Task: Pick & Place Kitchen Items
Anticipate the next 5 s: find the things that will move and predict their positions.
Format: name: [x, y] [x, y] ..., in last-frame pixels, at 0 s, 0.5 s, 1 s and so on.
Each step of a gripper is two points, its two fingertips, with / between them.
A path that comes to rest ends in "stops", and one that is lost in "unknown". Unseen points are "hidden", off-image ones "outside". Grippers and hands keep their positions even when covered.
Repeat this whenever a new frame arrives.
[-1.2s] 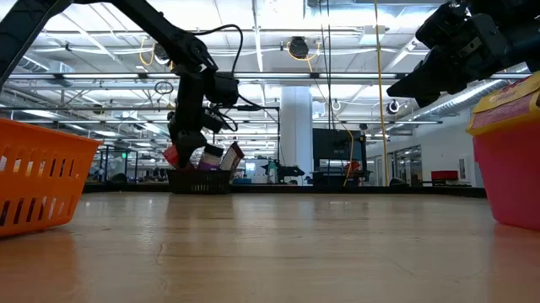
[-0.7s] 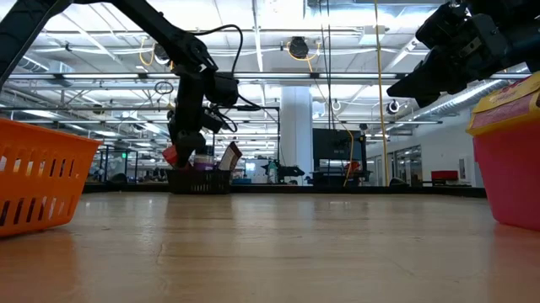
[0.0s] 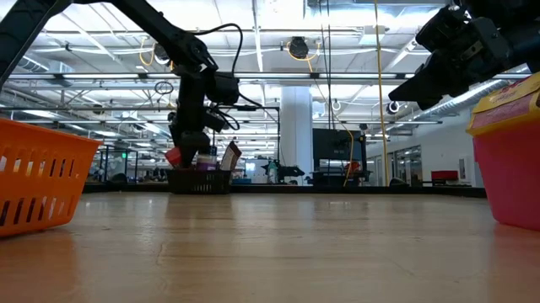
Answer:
robot's left gripper: [178, 155]/[184, 166] [178, 154]/[186, 167] [180, 141]/[187, 156] [179, 126]/[191, 133] [172, 107]/[180, 99] [139, 110]/[141, 96] [132, 125]/[128, 110] stops
robot's right gripper: [389, 102]/[389, 102] [389, 102]/[388, 102] [389, 110]/[389, 110] [389, 109]/[389, 109] [403, 88]/[403, 88] [420, 90]/[420, 90] [424, 95]/[424, 95] [423, 97]/[423, 97] [421, 84]/[421, 84] stops

